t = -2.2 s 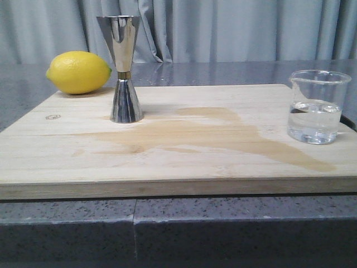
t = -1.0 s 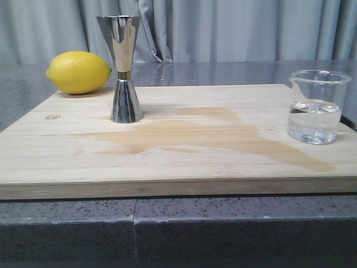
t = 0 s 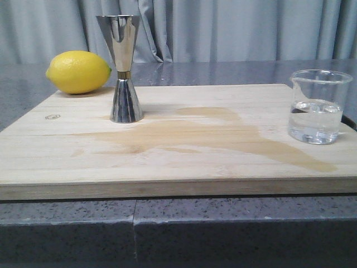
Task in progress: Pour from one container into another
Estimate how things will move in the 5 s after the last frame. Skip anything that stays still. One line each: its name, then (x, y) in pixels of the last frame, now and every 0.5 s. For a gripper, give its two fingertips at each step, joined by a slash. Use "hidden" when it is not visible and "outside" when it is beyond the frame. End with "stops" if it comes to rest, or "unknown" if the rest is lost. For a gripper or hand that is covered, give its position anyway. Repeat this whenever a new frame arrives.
steel double-cone jigger: (122, 69) (122, 69) (122, 69) (122, 69) (122, 69) (122, 69) (122, 69) (122, 69) (122, 69) (124, 65) (126, 60)
robot's left gripper: outside outside outside outside outside/(13, 39) (69, 91)/(80, 94) (81, 83)/(92, 87) (114, 79)/(126, 84) (144, 82)/(154, 87) (151, 82)/(154, 84) (156, 74)/(159, 74)
robot's right gripper: outside outside outside outside outside outside (346, 113)/outside (315, 113)/(350, 102) (313, 112)/(349, 101) (307, 114)/(342, 101) (289, 112)/(323, 99)

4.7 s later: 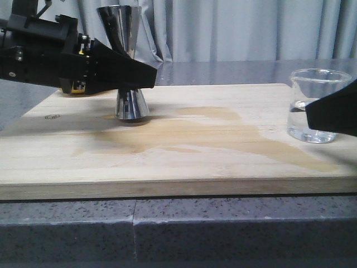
steel double-cone jigger: (125, 63) (126, 57) (127, 55) (127, 56) (138, 59) (164, 44) (168, 42) stops
small clear glass beaker: (317, 107) (317, 107) (315, 106) (313, 105) (286, 30) hidden hidden hidden hidden hidden hidden
robot's left gripper: (155, 77)/(157, 78) (156, 73)/(159, 73) (156, 69)/(159, 70) (156, 71)/(159, 72) (167, 76)/(169, 77) (204, 56)/(205, 57) stops
robot's right gripper: (304, 111)/(339, 98) (271, 115)/(304, 101) (260, 116)/(289, 104) (262, 114)/(287, 103) (244, 36)/(269, 26) outside outside outside outside outside outside

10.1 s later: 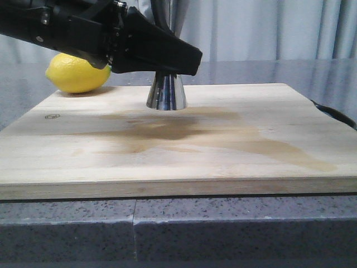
robot's right gripper: outside outside outside outside outside outside outside outside outside outside (241, 35)/(260, 28)

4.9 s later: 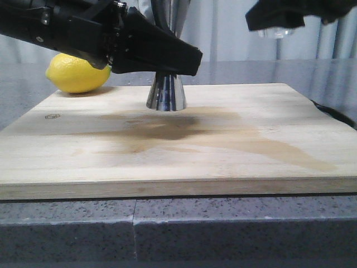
steel double-cone jigger: (168, 46) (168, 46) (168, 46) (168, 46) (168, 46) (168, 46) (168, 46) (168, 46) (168, 46) (166, 47) (160, 48)
small clear glass beaker: (277, 13) (266, 72) (262, 74) (259, 71) (259, 72) (260, 74) stops
robot's left gripper: (203, 61)/(204, 62) (203, 61)/(204, 62) (203, 61)/(204, 62) (203, 61)/(204, 62) (203, 61)/(204, 62) (203, 61)/(204, 62) (203, 61)/(204, 62) (203, 61)/(204, 62) (203, 61)/(204, 62) (203, 61)/(204, 62) (191, 62)/(192, 64)
robot's right gripper: (242, 14)/(263, 6) (235, 79)/(251, 73) (229, 86)/(245, 77) (227, 81)/(243, 73) (227, 81)/(243, 73) (227, 82)/(243, 74) (229, 85)/(245, 78) (227, 87)/(248, 78) (222, 75)/(249, 65) (232, 36)/(263, 25) outside

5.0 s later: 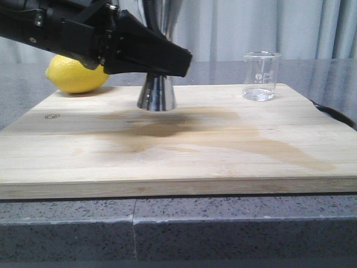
steel double-cone jigger: (160, 48) (128, 32) (121, 42) (118, 52) (117, 61) (116, 68) stops
robot's left gripper: (191, 62)/(192, 64) (158, 43)/(159, 45) (149, 55)/(150, 56) (145, 69)/(147, 71) (145, 71)/(147, 74) (146, 79)/(148, 82) (146, 79)/(148, 81) (145, 77)/(149, 82) (144, 76)/(151, 81) (118, 65)/(122, 68) (64, 25)/(65, 19)

